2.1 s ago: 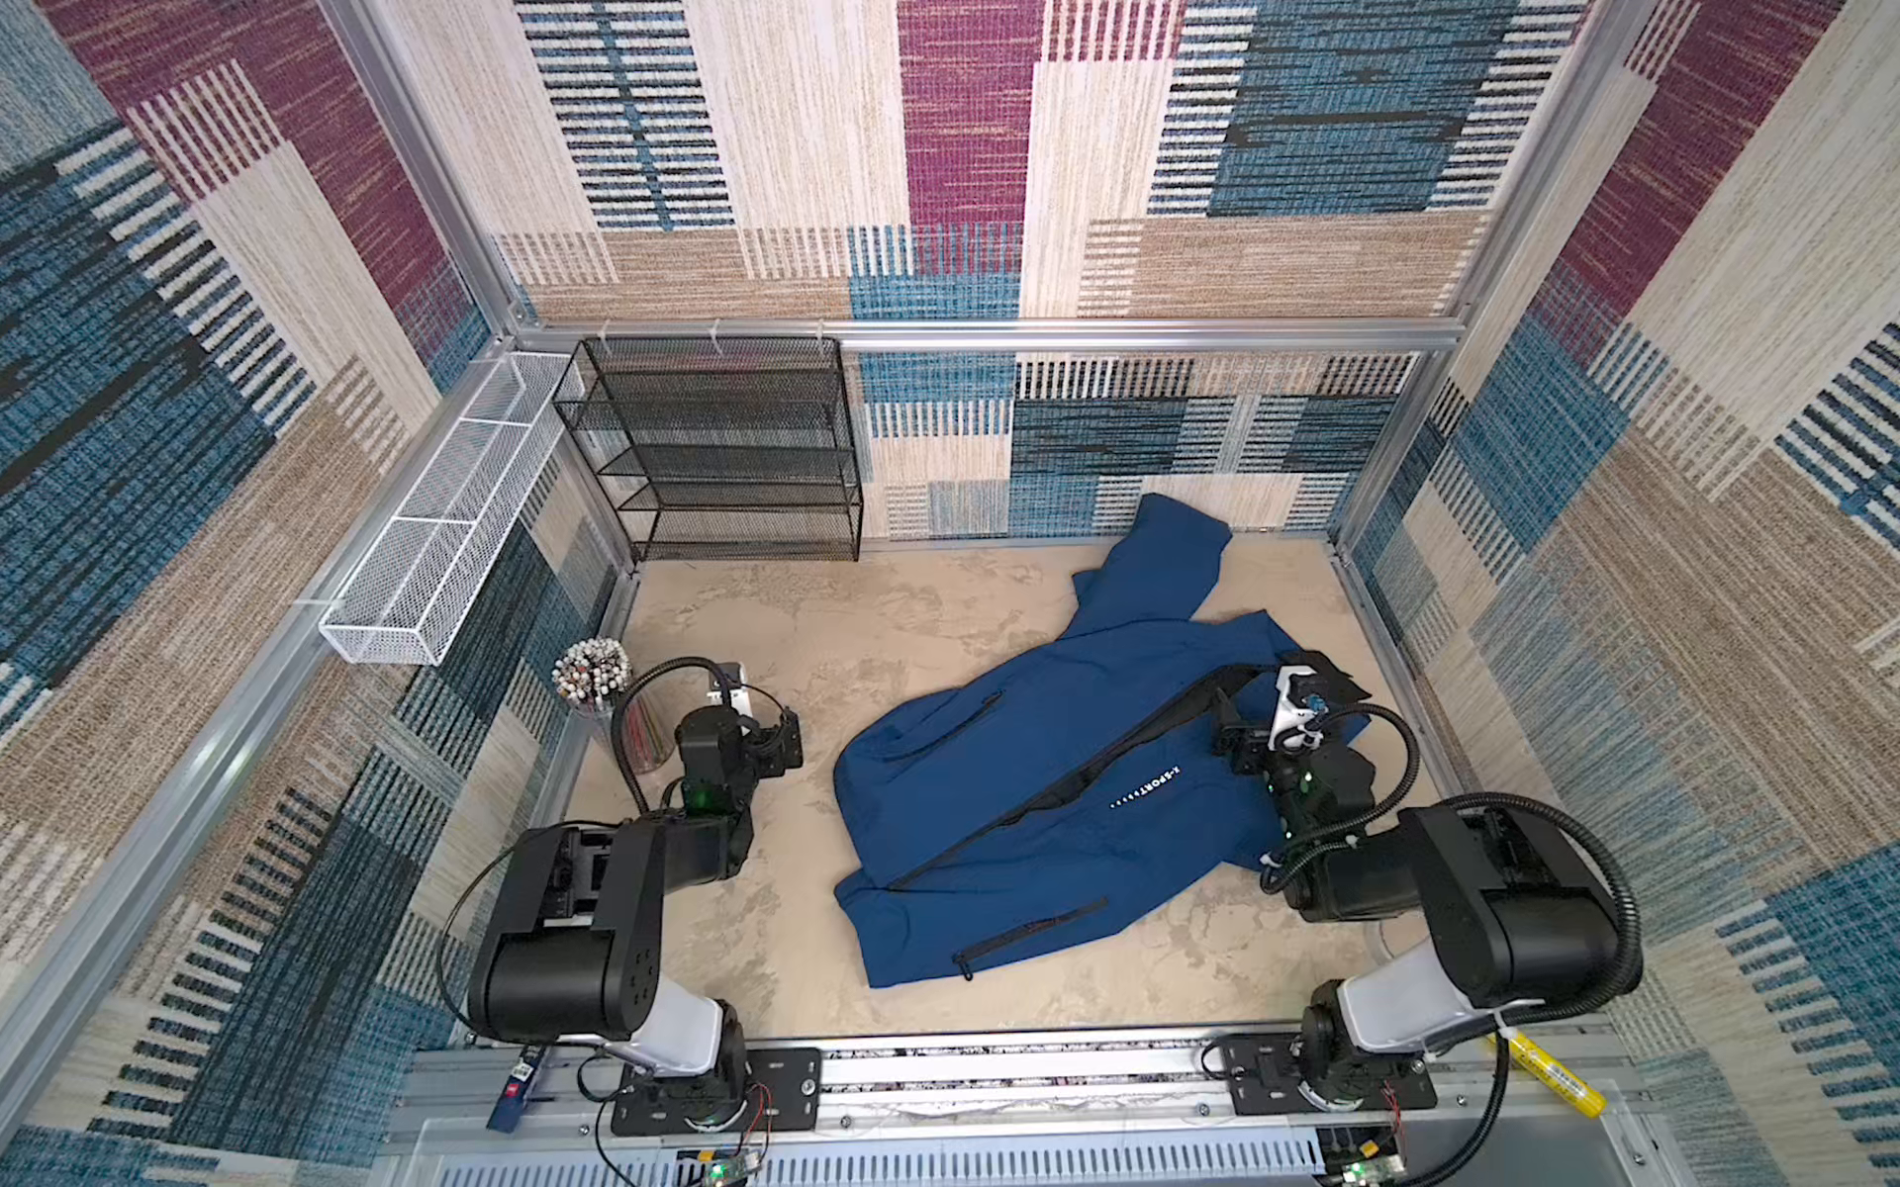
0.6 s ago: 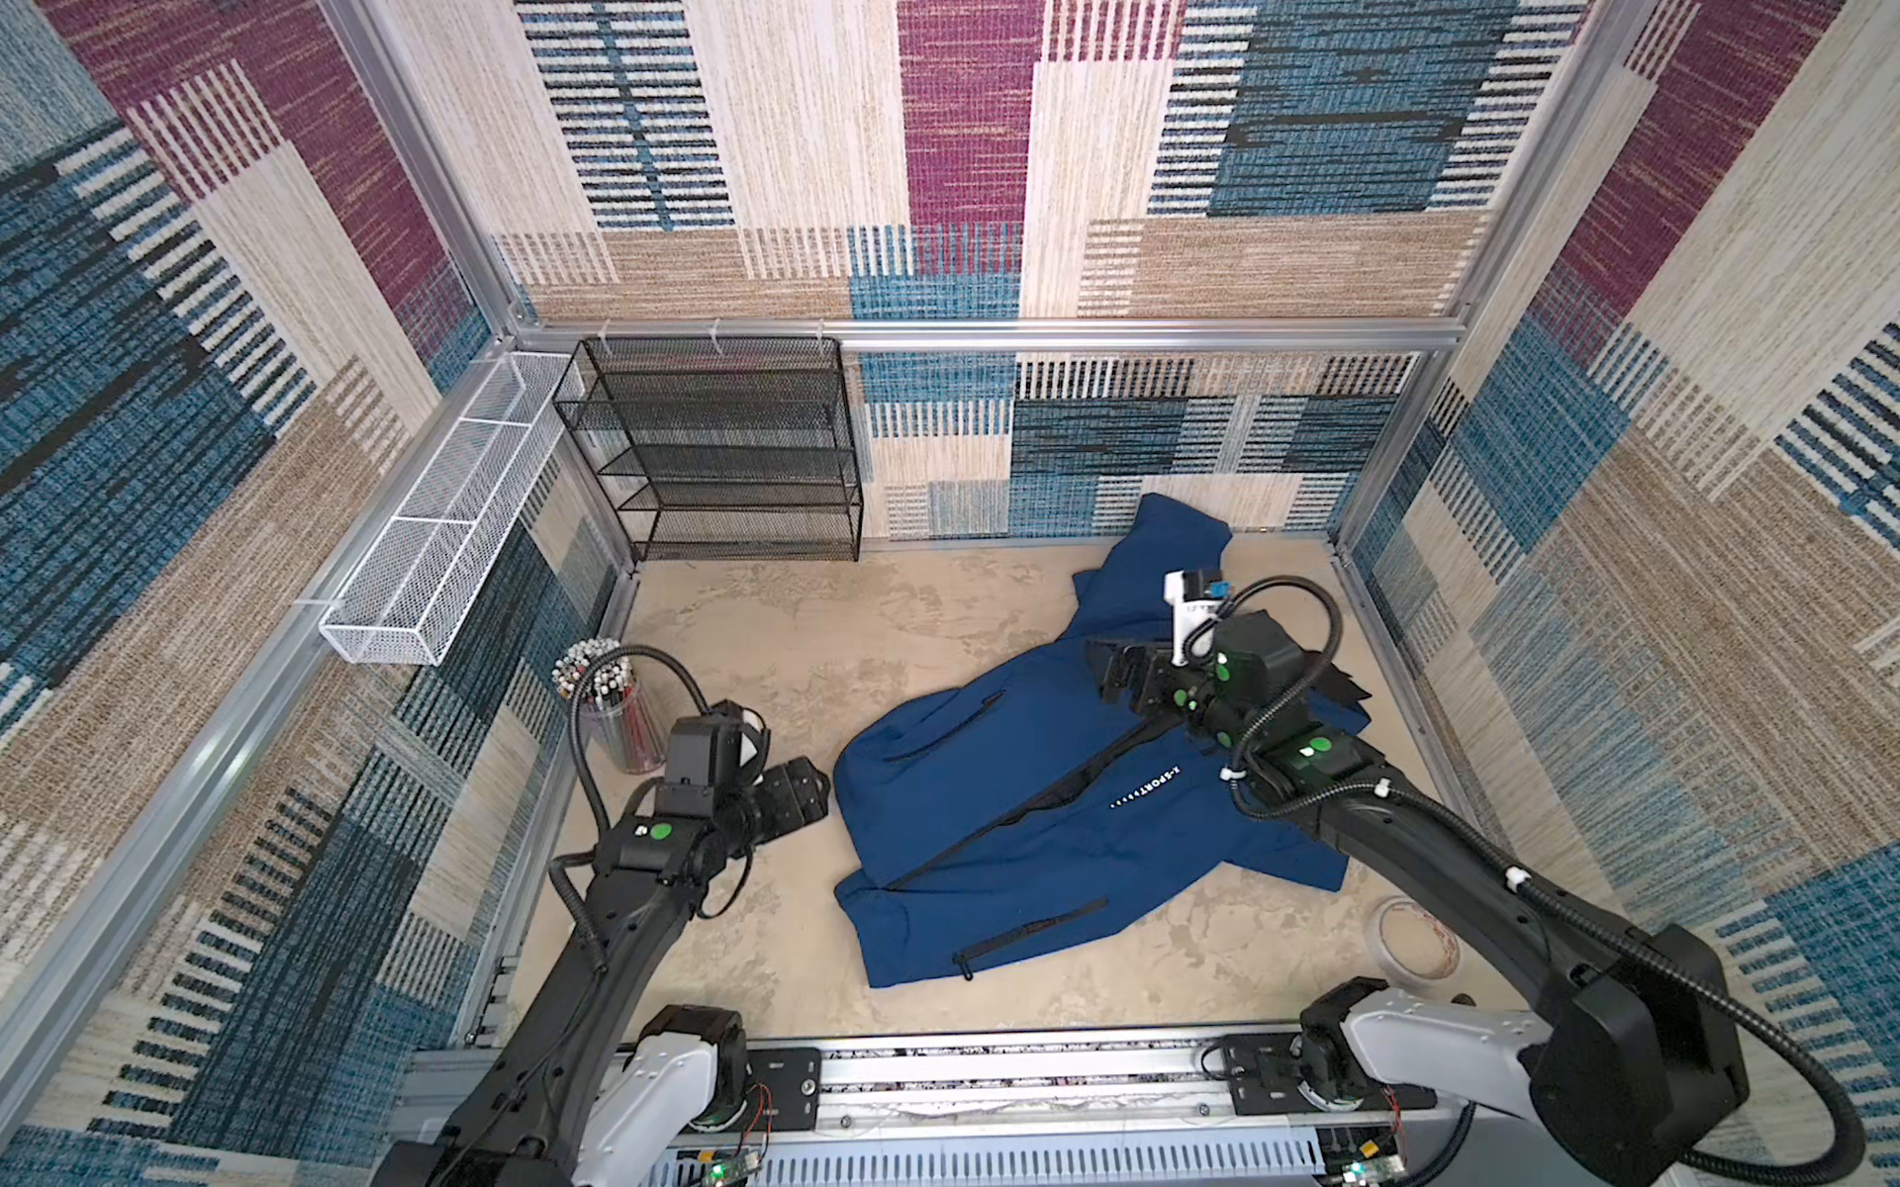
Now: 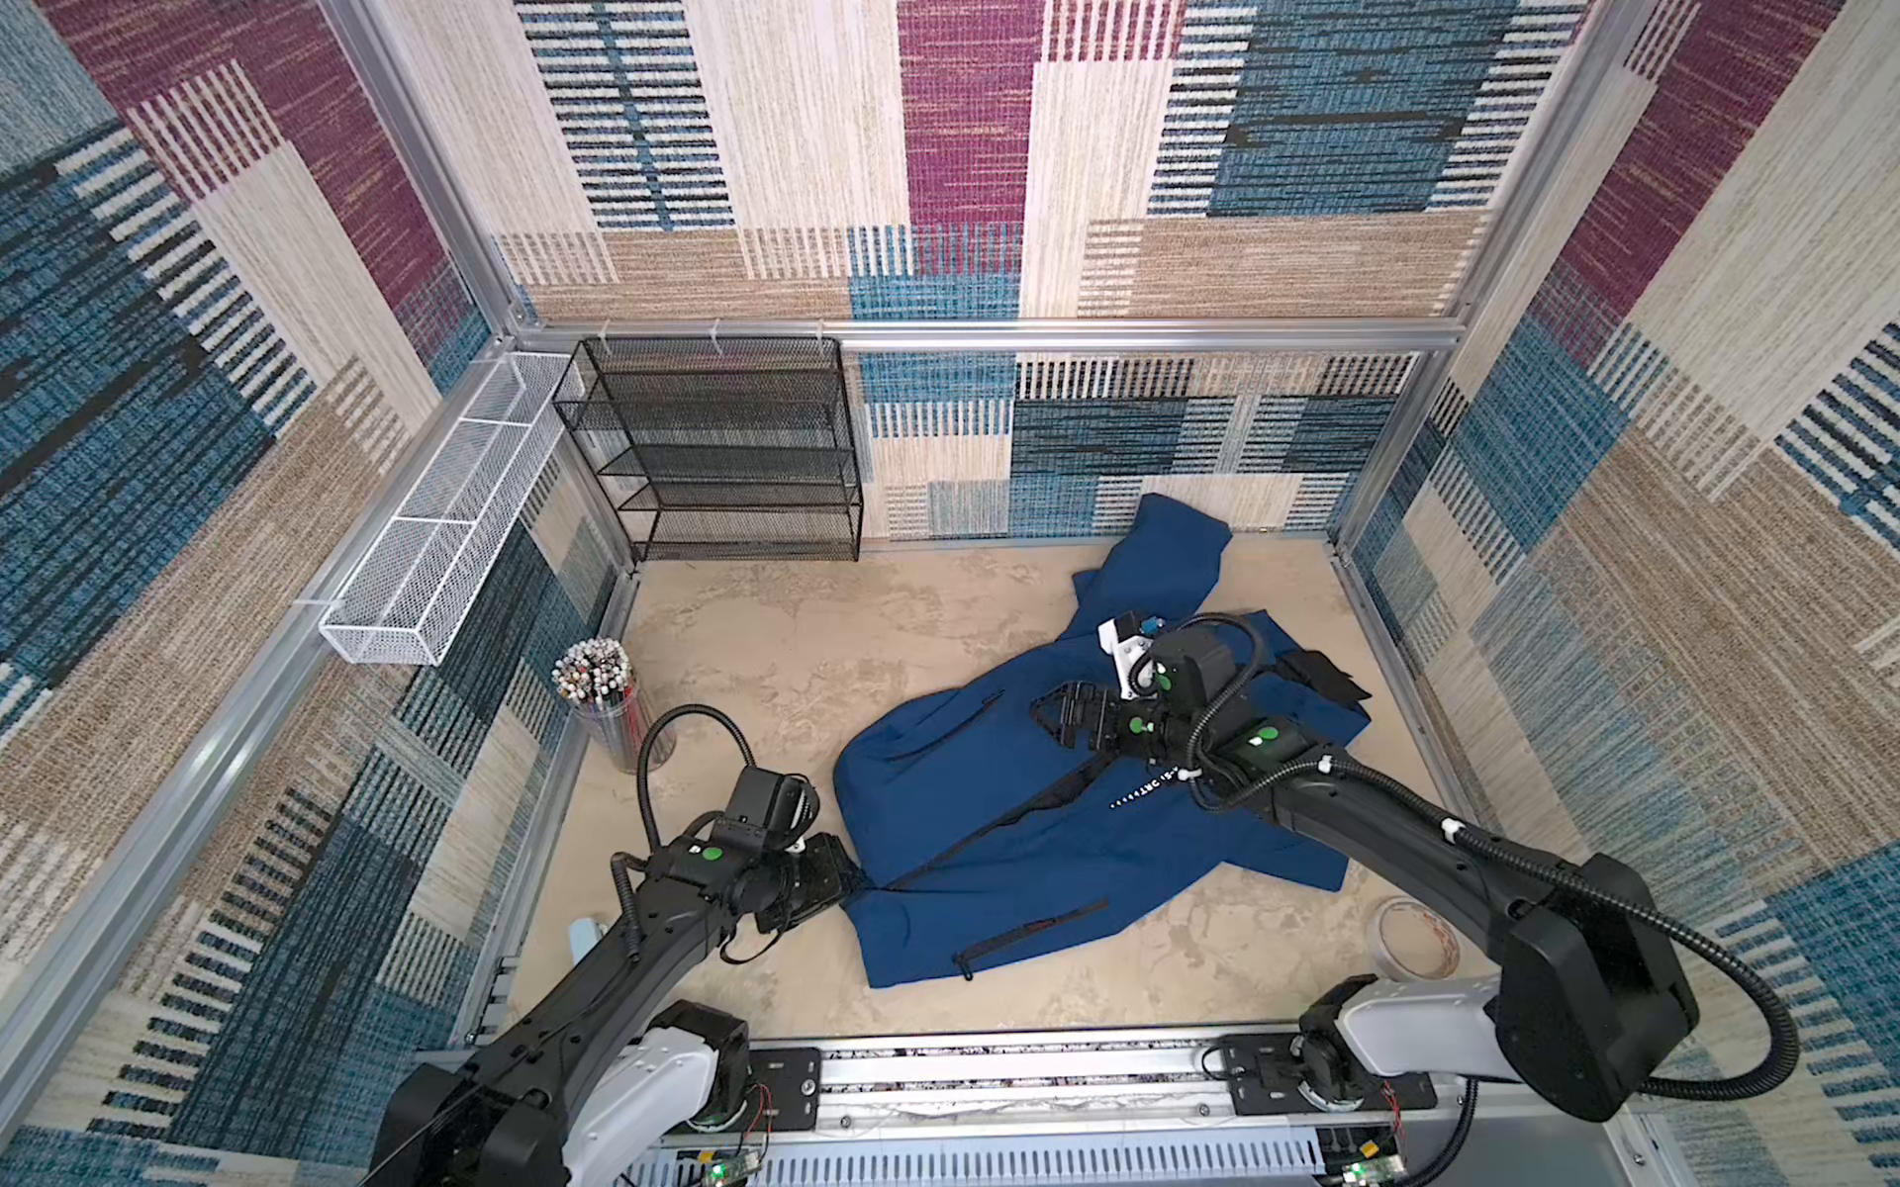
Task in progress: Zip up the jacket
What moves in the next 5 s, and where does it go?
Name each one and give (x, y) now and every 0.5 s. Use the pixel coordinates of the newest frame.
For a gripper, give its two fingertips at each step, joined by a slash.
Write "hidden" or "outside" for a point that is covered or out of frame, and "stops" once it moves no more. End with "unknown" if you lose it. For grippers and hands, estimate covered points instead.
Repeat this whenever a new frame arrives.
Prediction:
blue jacket: (1087, 766) (1087, 766) (1094, 766) (1110, 768) (1111, 764) stops
robot's left gripper: (825, 898)/(861, 877) (835, 885)/(859, 875) (863, 875)/(867, 874) (904, 882)/(906, 882) (922, 898)/(925, 900) (928, 888)/(930, 891) (951, 914)/(952, 917) (959, 926)/(961, 929) (899, 884)/(936, 914) (930, 848)/(963, 859) (962, 836)/(987, 843)
robot's right gripper: (1029, 709)/(1083, 718) (1029, 714)/(1083, 724) (1026, 712)/(1081, 721) (1035, 726)/(1087, 741) (1008, 749)/(1052, 766) (1017, 794)/(1049, 800) (985, 868)/(1010, 890) (969, 887)/(980, 898) (982, 861)/(983, 862) (982, 845)/(983, 845) (983, 839)/(984, 839)

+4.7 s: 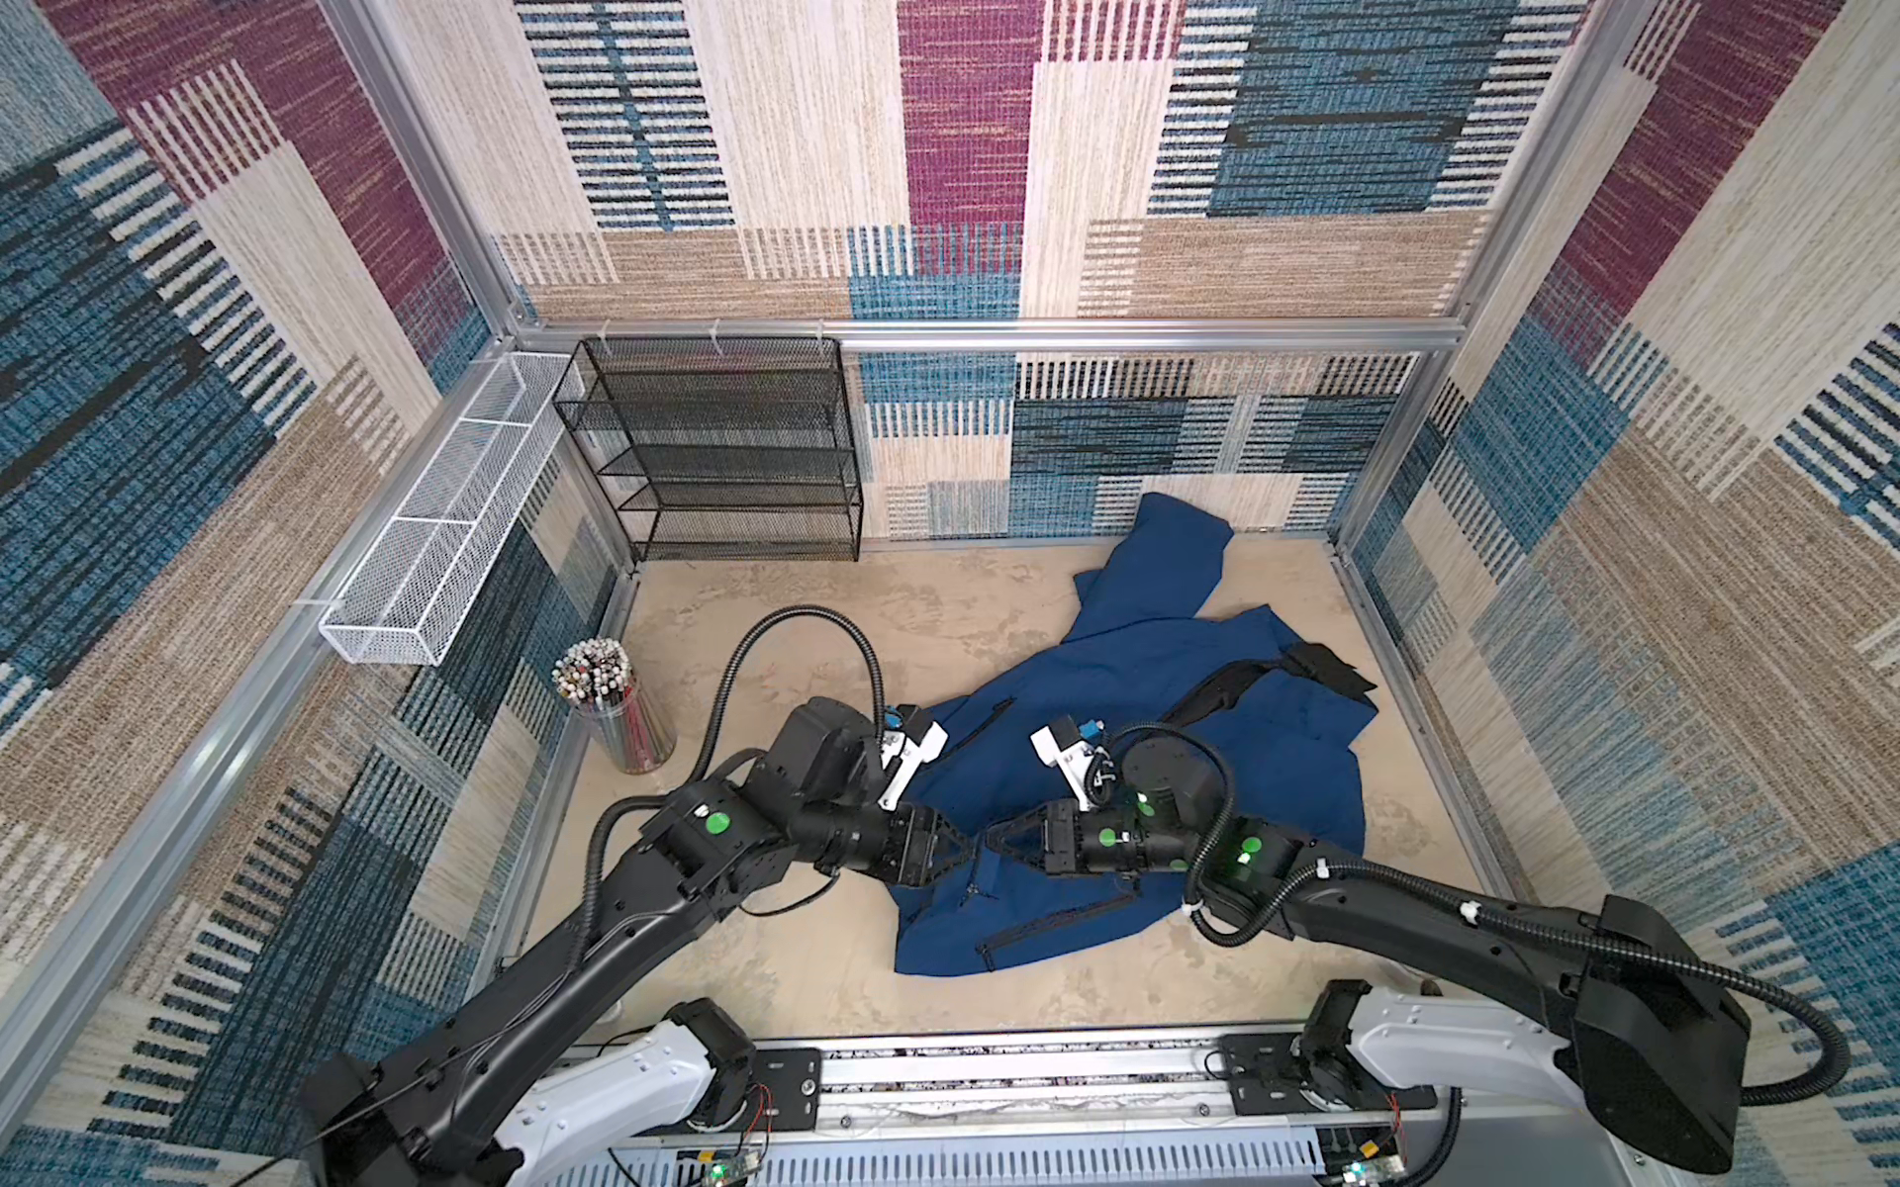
robot's left gripper: (944, 844)/(973, 852) (957, 844)/(982, 851) (959, 847)/(969, 850) (987, 844)/(989, 845) (1080, 708)/(1082, 707) (1052, 662)/(1053, 660) (1034, 663)/(1036, 661) (1031, 670)/(1033, 668) stops
robot's right gripper: (987, 842)/(988, 842) (978, 836)/(978, 836) (974, 835)/(975, 835) (993, 816)/(1011, 817) (1067, 754)/(1083, 780) (1051, 739)/(1060, 758) (994, 773)/(1027, 778) (997, 757)/(1025, 760) (999, 744)/(1019, 744) (995, 742)/(1007, 742) (993, 738)/(995, 738)

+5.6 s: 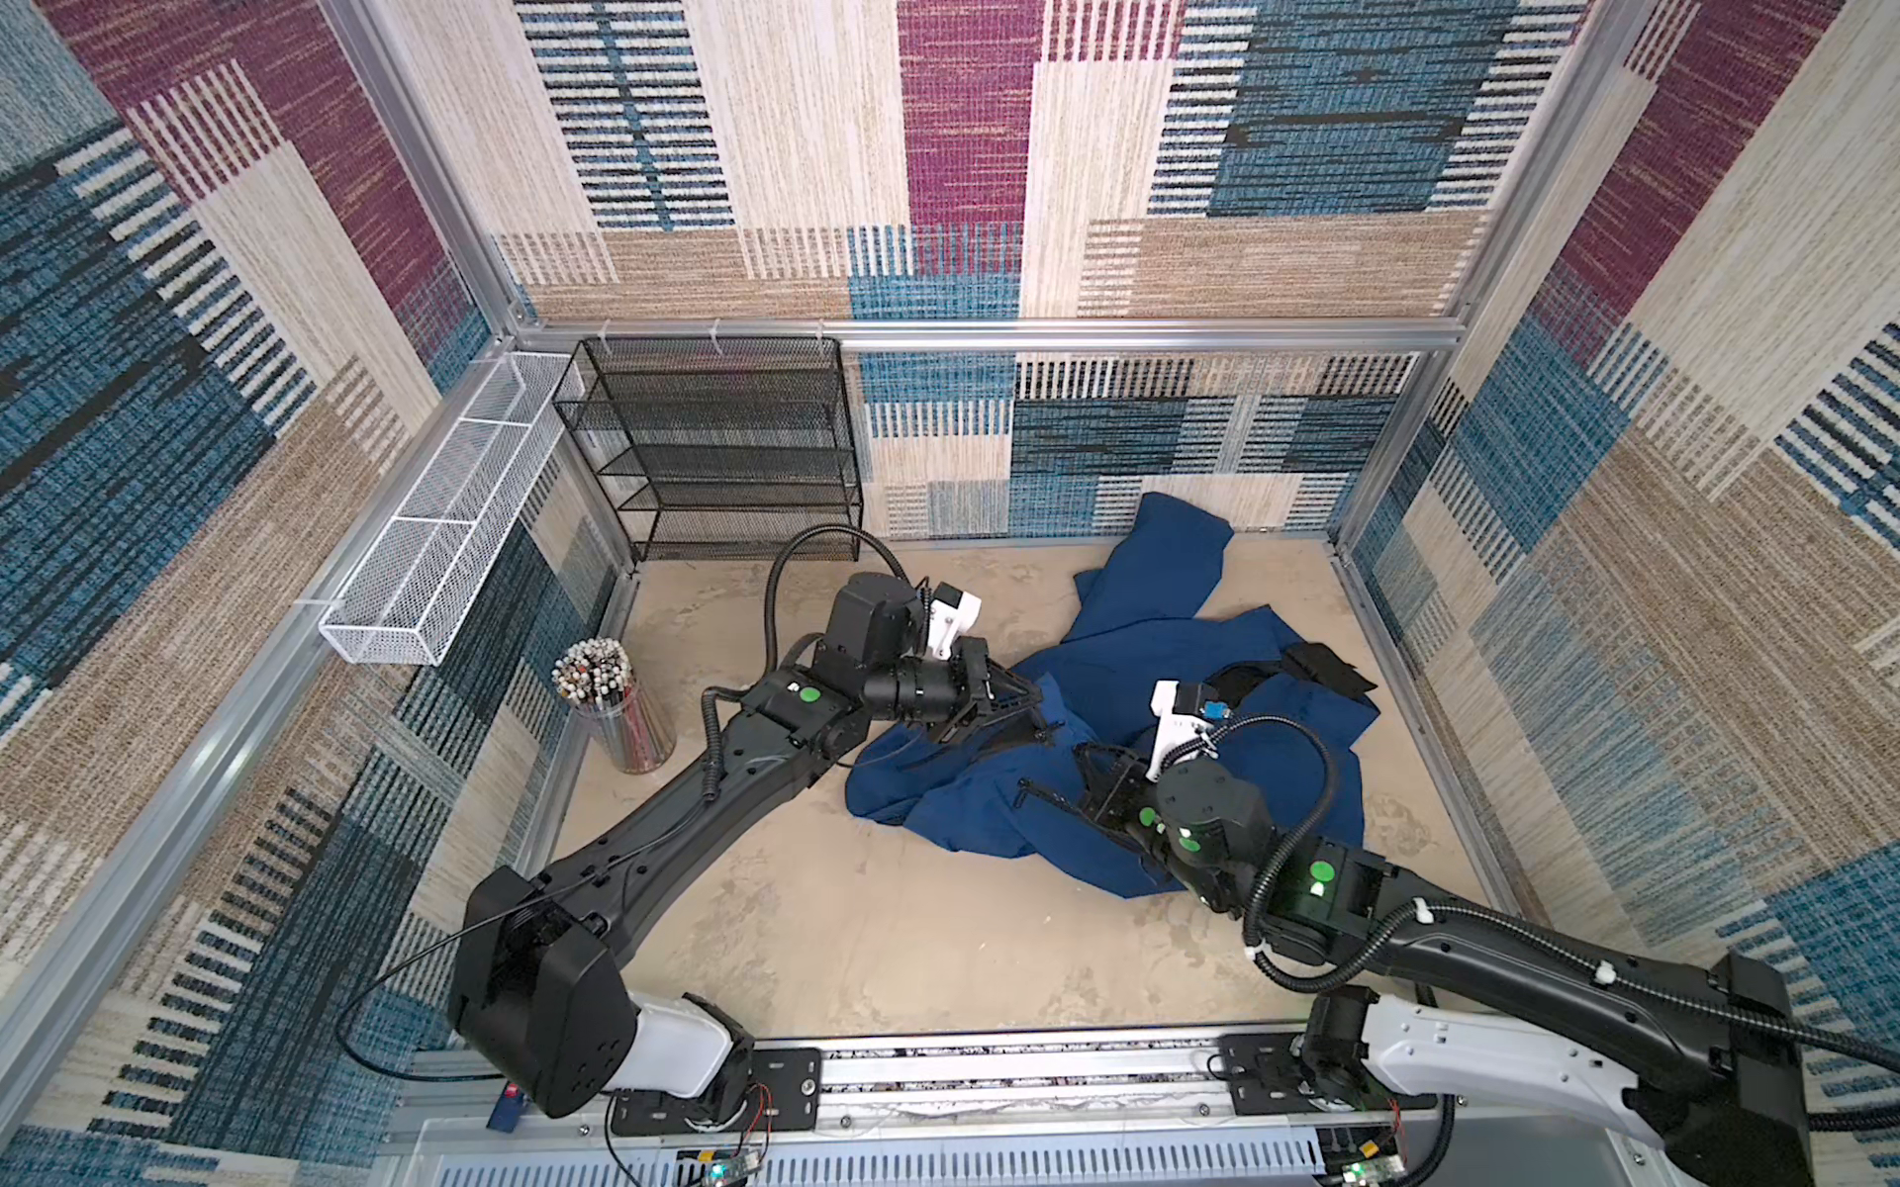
robot's left gripper: (1035, 692)/(1036, 690) (1068, 717)/(1070, 716) (1069, 709)/(1070, 707) (1065, 703)/(1067, 701) (1064, 703)/(1066, 702) (1058, 707)/(1059, 706) (1056, 710)/(1057, 708) (1050, 715)/(1052, 713) stops
robot's right gripper: (1078, 745)/(1081, 746) (1084, 787)/(1097, 790) (1067, 799)/(1084, 818) (1052, 764)/(1049, 796) (1055, 748)/(1048, 776) (1064, 738)/(1059, 758) (1067, 732)/(1065, 749) stops

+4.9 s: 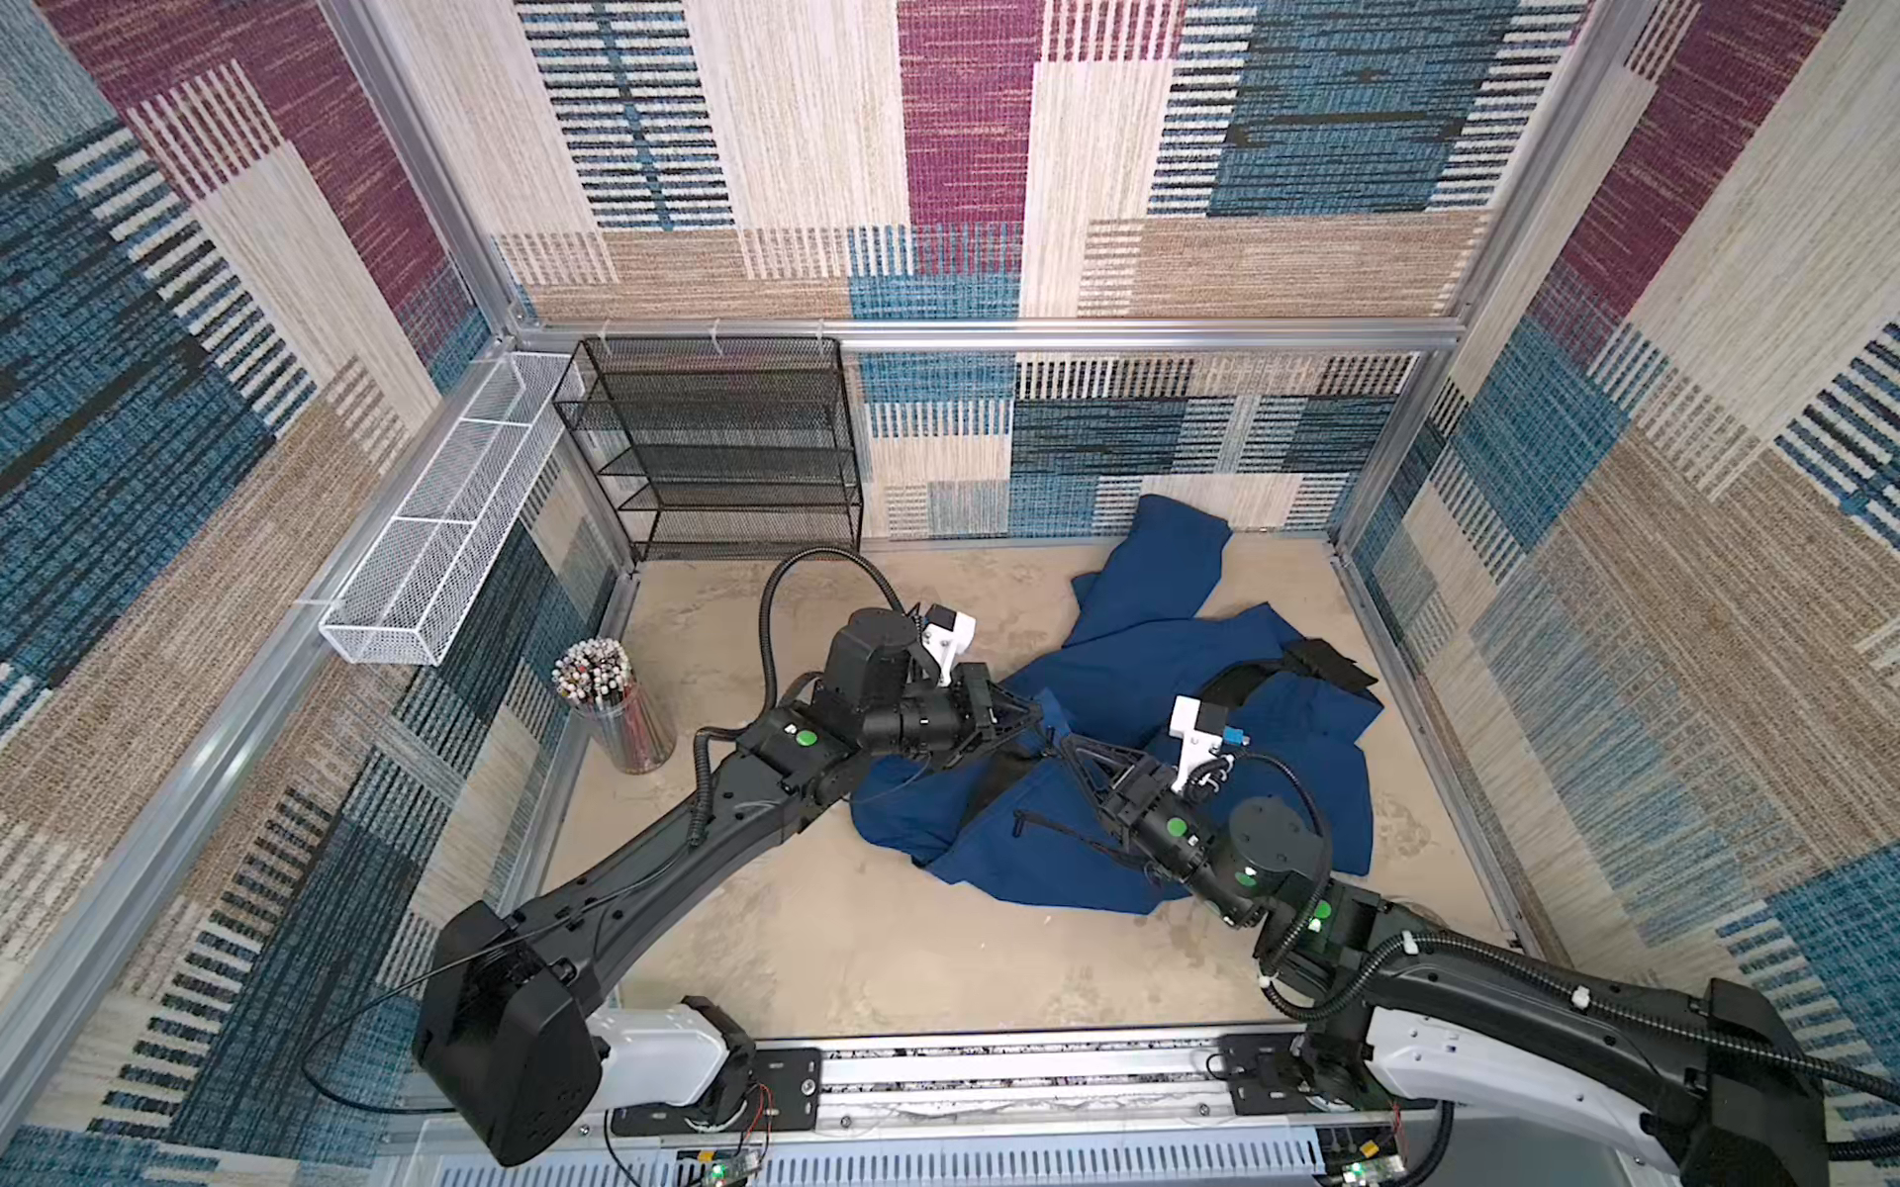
blue jacket: (1134, 736) (1134, 739) (1136, 745) (1139, 753) (1140, 757) (1126, 751) (1024, 685) (971, 681) (973, 721) stops
robot's left gripper: (1039, 712)/(1040, 711) (1030, 717)/(1045, 704) (974, 724)/(1001, 705) (974, 670)/(1007, 661) (1029, 684)/(1080, 698) (1064, 718)/(1067, 720) (941, 536)/(946, 536) (907, 570)/(911, 568) (913, 658)/(951, 637) (1070, 729)/(1089, 712) (1092, 742)/(1111, 723)
robot's right gripper: (1065, 738)/(1067, 745) (1067, 747)/(1067, 748) (1134, 756)/(1133, 757) (1158, 818)/(1158, 820) (1160, 822)/(1159, 824) (1153, 809)/(1153, 811) (1157, 665)/(1157, 668) (1203, 586)/(1203, 587) (1161, 740)/(1161, 742) (1152, 783)/(1151, 785) (1153, 777)/(1152, 778)

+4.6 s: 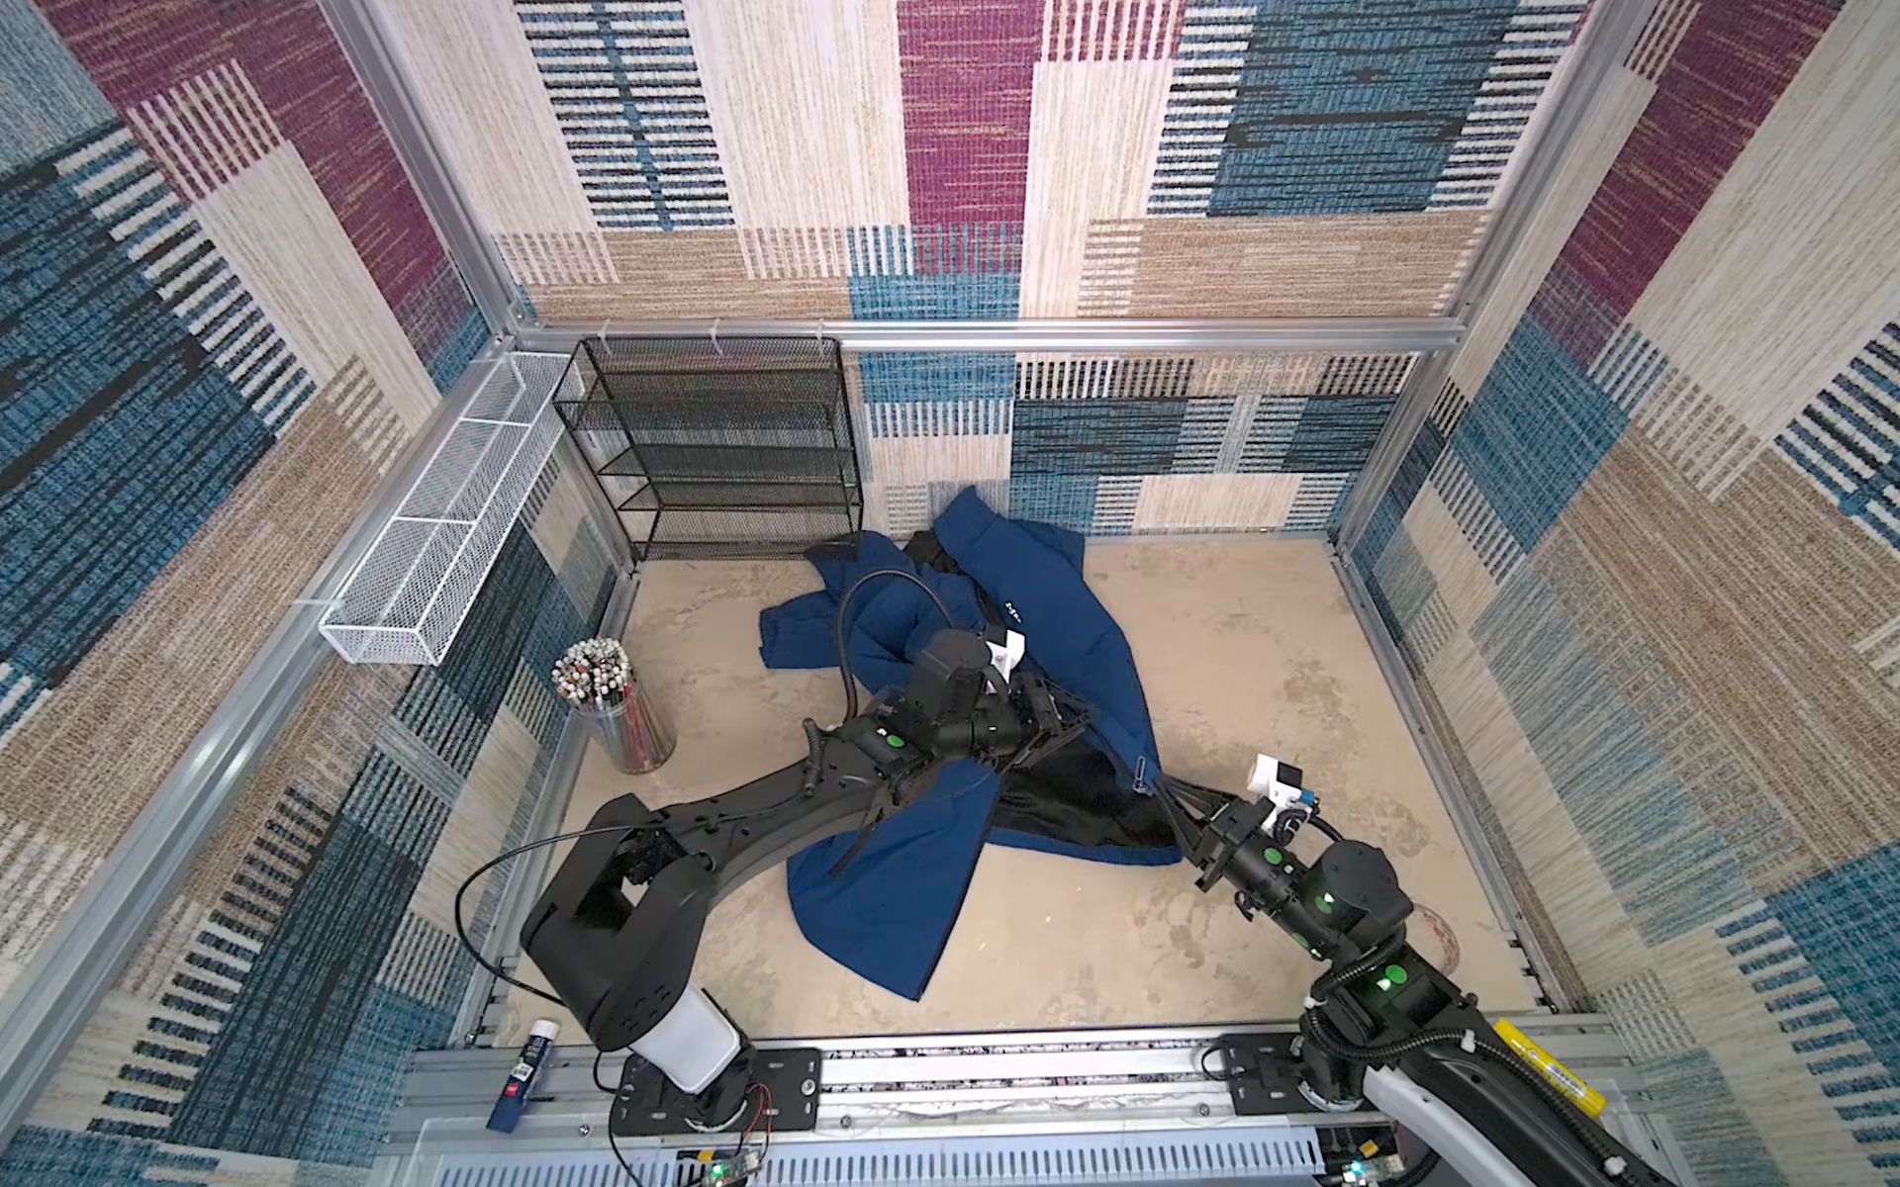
robot's left gripper: (1079, 725)/(1095, 709) (1096, 750)/(1115, 730) (1126, 740)/(1130, 735) (1127, 730)/(1129, 729) (1126, 736)/(1128, 734) (1124, 736)/(1126, 734) (1124, 737)/(1126, 735) (1063, 744)/(1092, 718) (874, 932)/(921, 917) (848, 951)/(895, 939) (888, 925)/(893, 924)
robot's right gripper: (1154, 781)/(1153, 783) (1154, 776)/(1153, 778) (1156, 775)/(1155, 777) (1150, 766)/(1141, 793) (1134, 754)/(1128, 777) (1138, 760)/(1133, 777) (1136, 767)/(1134, 772) (1141, 764)/(1140, 767) (1122, 747)/(1121, 750) (1134, 743)/(1133, 745) (1143, 755)/(1143, 758)

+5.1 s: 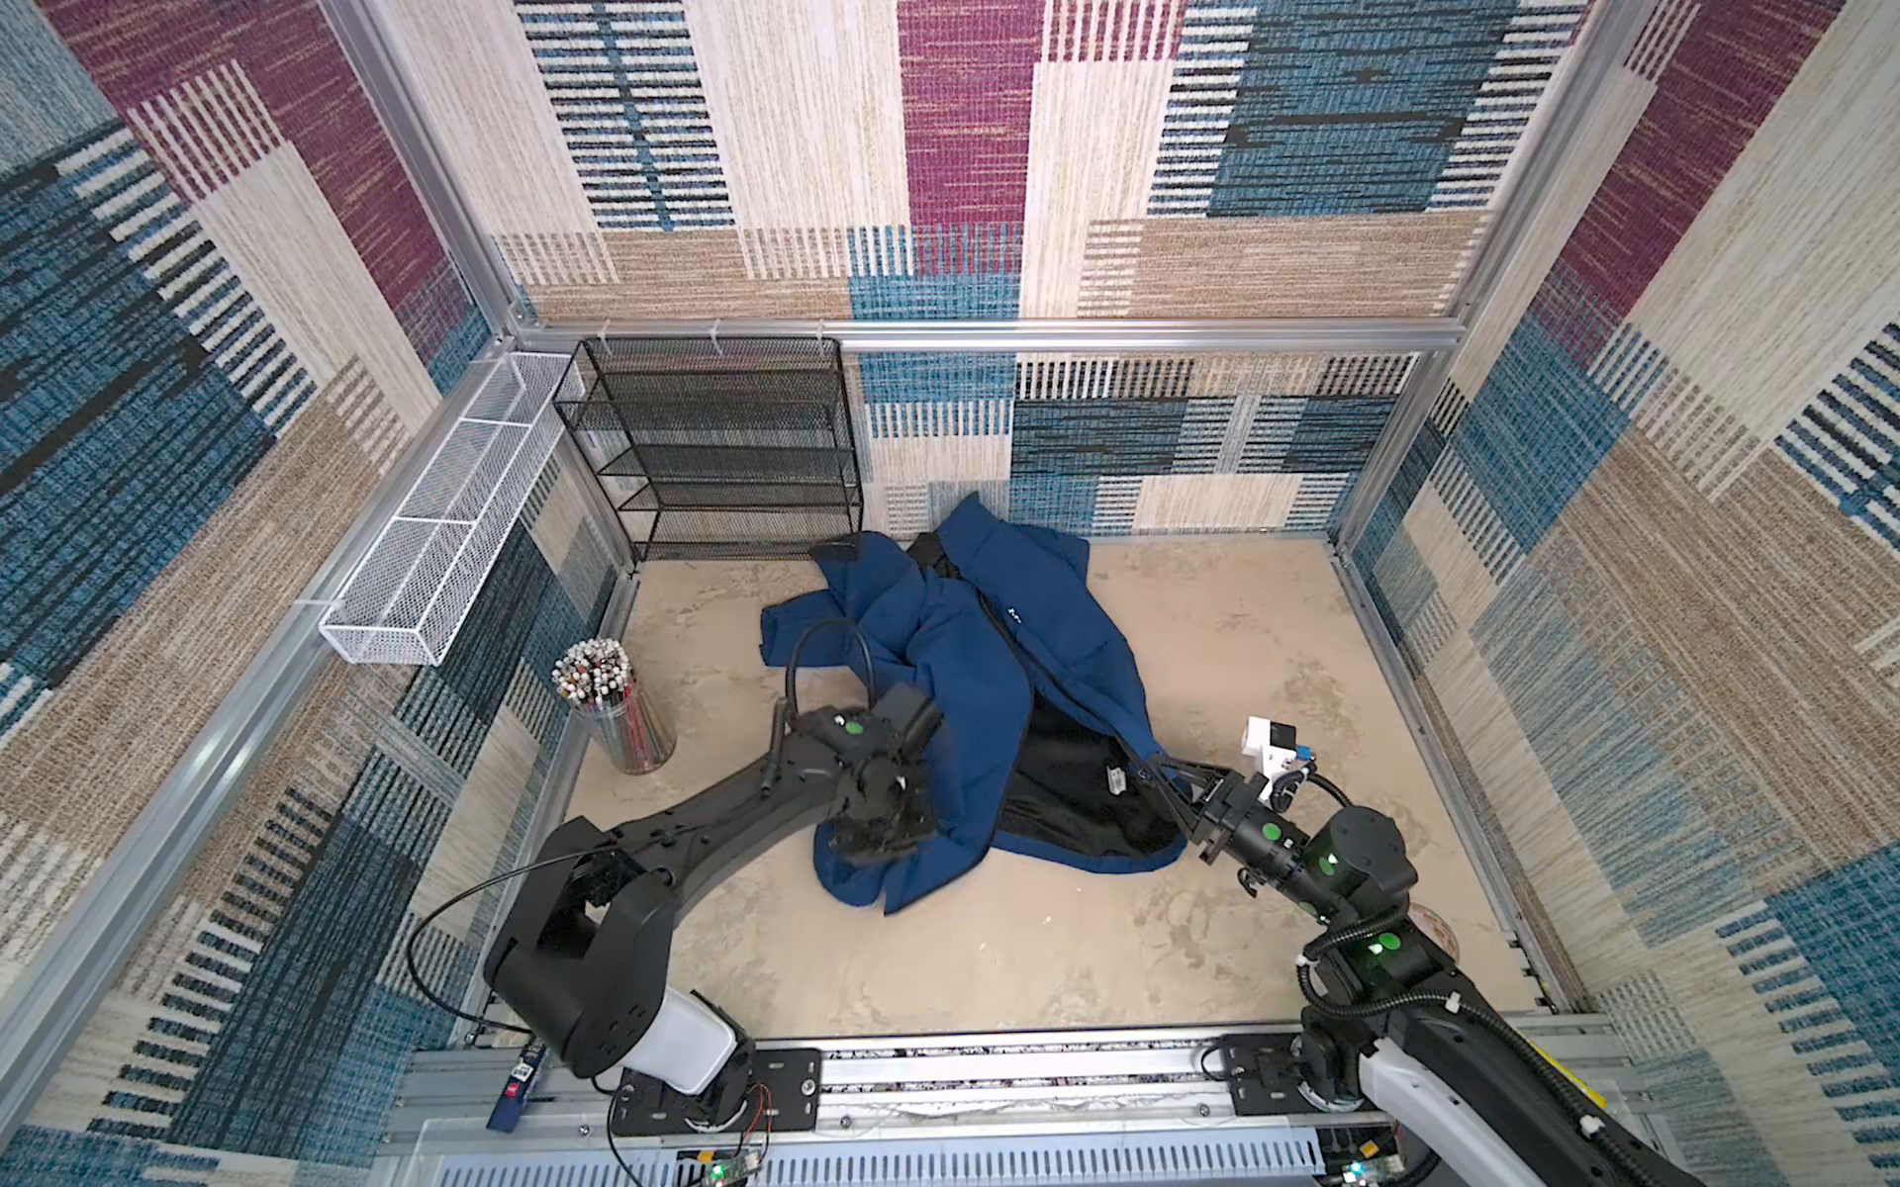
robot's left gripper: (907, 852)/(910, 851) (868, 660)/(871, 660) (880, 700)/(913, 689) (842, 740)/(891, 726) (789, 837)/(844, 814) (781, 905)/(829, 875) (833, 880)/(874, 844) (750, 862)/(786, 813) (759, 846)/(794, 800) (763, 824)/(798, 780) (771, 821)/(808, 780)

